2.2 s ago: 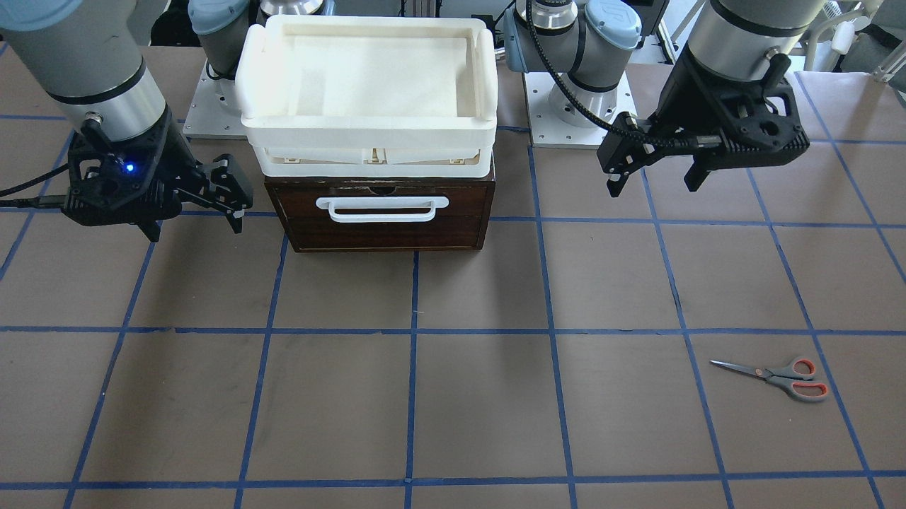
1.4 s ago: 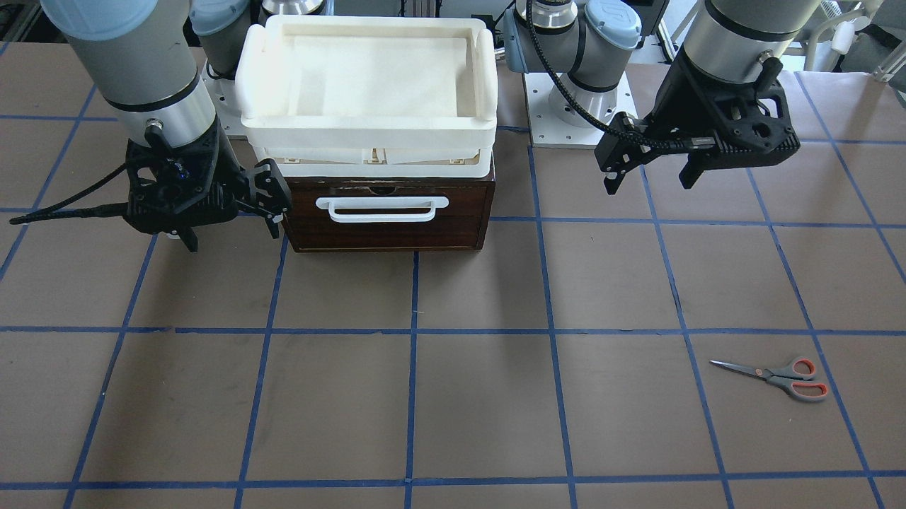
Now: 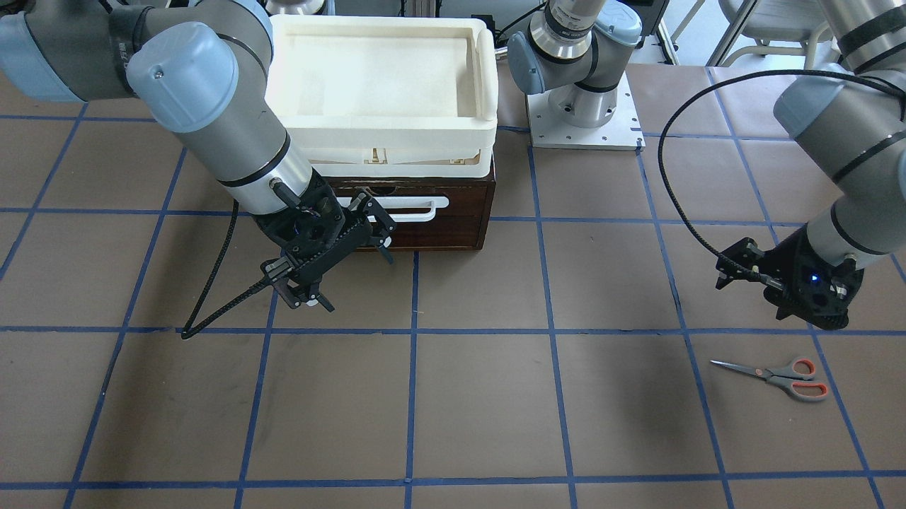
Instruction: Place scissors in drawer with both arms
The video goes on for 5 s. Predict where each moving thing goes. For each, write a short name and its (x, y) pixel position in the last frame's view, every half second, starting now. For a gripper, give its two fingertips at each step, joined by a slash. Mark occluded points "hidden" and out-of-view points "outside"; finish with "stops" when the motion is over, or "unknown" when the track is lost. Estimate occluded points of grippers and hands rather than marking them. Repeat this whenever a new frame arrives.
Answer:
scissors with orange and grey handles: (780, 376) (780, 376) (780, 376) (780, 376) (780, 376) (780, 376) (780, 376) (782, 375) (787, 372) (788, 358) (782, 325)
robot's left gripper: (774, 313)/(719, 286) (815, 360)/(771, 317) (806, 402)/(781, 352) (788, 407)/(775, 358) (769, 398)/(761, 351) (775, 396)/(766, 349) (770, 397)/(762, 353) (768, 388)/(764, 364) (771, 383)/(769, 367) (785, 371)/(782, 355) (781, 340)/(777, 322)
robot's right gripper: (387, 263)/(333, 307) (399, 253)/(352, 303) (419, 214)/(398, 273) (405, 196)/(404, 254) (377, 206)/(382, 261) (374, 217)/(380, 272) (378, 222)/(383, 276) (378, 222)/(380, 277) (381, 222)/(380, 277) (379, 216)/(379, 270) (376, 215)/(376, 269)

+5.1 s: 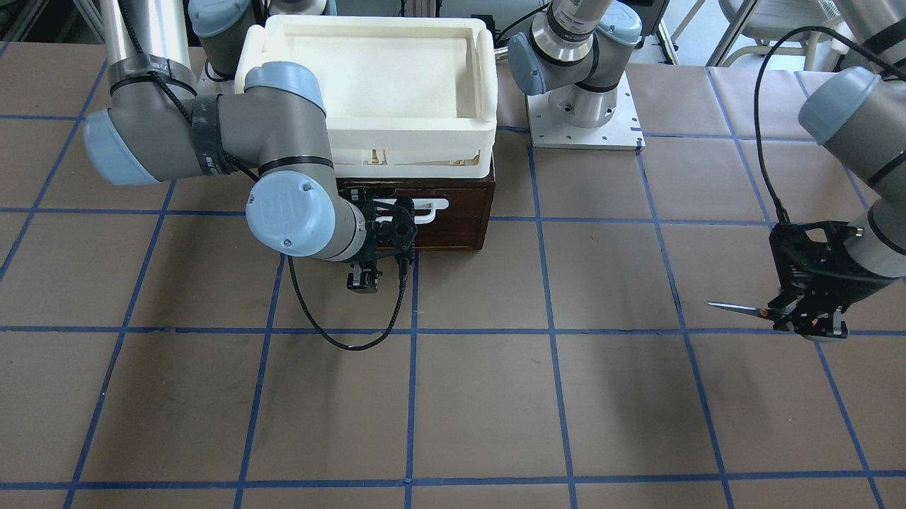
scissors with orange and grey handles: (780, 315) (738, 280) (695, 244) (673, 225) stops
wooden drawer with white handle: (381, 195) (381, 197) (381, 199) (381, 201) (381, 204) (381, 208) (381, 211) (381, 214) (381, 216) stops
robot's left gripper: (775, 328)/(770, 310) (723, 283)/(718, 264) (675, 248)/(669, 228) (659, 235)/(653, 215) stops
robot's right gripper: (377, 218)/(377, 271) (376, 223)/(376, 276) (373, 228)/(373, 281) (369, 237)/(369, 290) (363, 243)/(364, 297) (363, 250)/(363, 304) (362, 254)/(362, 308) (361, 259)/(361, 314) (359, 260)/(362, 316) stops

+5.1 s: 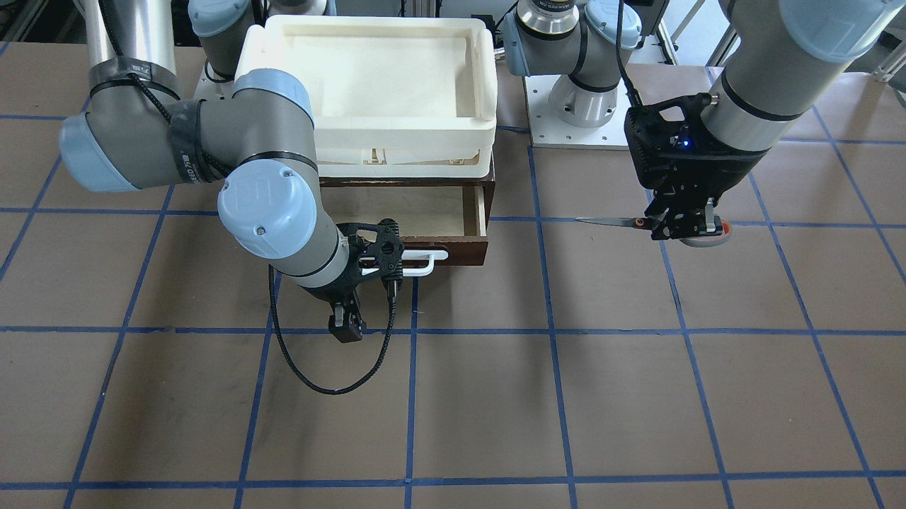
scissors with orange and grey handles: (667, 226) (666, 227) (666, 227) (663, 229) (659, 231) (657, 232) (656, 232) (656, 232) (655, 232) (641, 231) (626, 230)
wooden drawer with white handle: (379, 222) (380, 227) (381, 232) (381, 235) (381, 238) stops
robot's left gripper: (656, 237)/(649, 218) (655, 238)/(649, 218) (654, 238)/(648, 219) (653, 239)/(647, 219) (649, 240)/(643, 221) (647, 241)/(641, 222) (646, 242)/(640, 222) (646, 242)/(640, 222) (646, 242)/(640, 222) (644, 242)/(638, 222) (631, 242)/(625, 222)
robot's right gripper: (356, 270)/(360, 325) (359, 279)/(361, 335) (358, 287)/(361, 343) (358, 295)/(361, 351) (358, 300)/(361, 358) (365, 289)/(368, 347) (365, 289)/(369, 346) (366, 295)/(370, 352) (366, 301)/(370, 359) (363, 303)/(368, 361) (336, 302)/(335, 364)

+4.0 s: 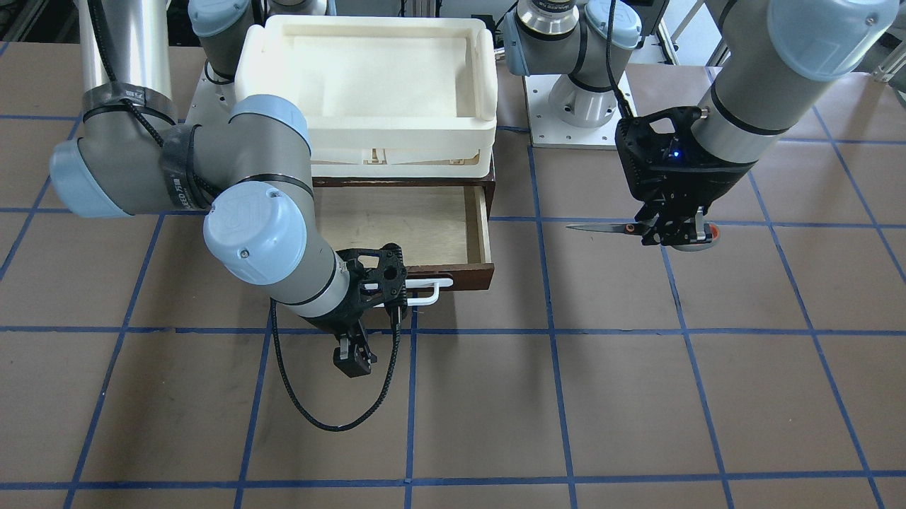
scissors with orange and grey handles: (655, 232) (640, 231) (625, 230) (584, 229) (516, 229) (448, 229) (418, 227) (389, 225) (384, 225) (387, 235) (391, 246)
robot's left gripper: (646, 242)/(640, 222) (644, 242)/(638, 222) (629, 242)/(623, 222) (573, 239)/(569, 219) (492, 243)/(488, 223) (437, 241)/(434, 222) (391, 232)/(390, 213) (378, 236)/(377, 218) (374, 236)/(374, 218) (373, 238)/(372, 216) (373, 248)/(372, 199)
robot's right gripper: (366, 301)/(370, 359) (363, 303)/(368, 361) (332, 301)/(331, 363) (248, 263)/(231, 329) (185, 235)/(146, 301) (193, 238)/(139, 301) (203, 243)/(134, 291) (190, 245)/(114, 273) (180, 238)/(102, 249) (201, 237)/(126, 245) (215, 232)/(140, 239)

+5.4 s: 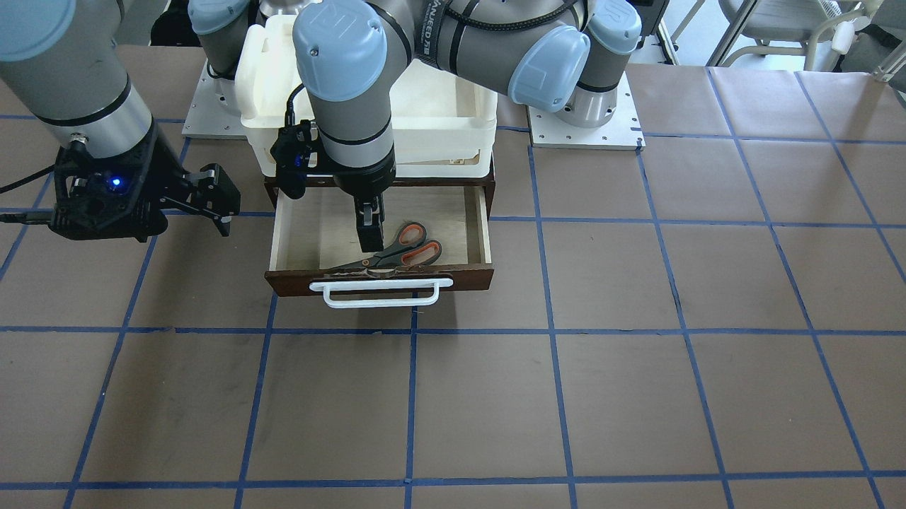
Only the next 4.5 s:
robot's left gripper: (376, 246)/(374, 193) (449, 270)/(429, 215) (589, 300)/(532, 252) (666, 268)/(588, 260) (681, 235)/(611, 242) (660, 187)/(596, 199) (648, 175)/(580, 177) (646, 176)/(577, 172) (639, 173)/(571, 168) (637, 167)/(569, 162)
robot's right gripper: (224, 232)/(148, 236) (237, 230)/(162, 234) (247, 221)/(169, 221) (256, 215)/(179, 214) (259, 217)/(181, 219) stops

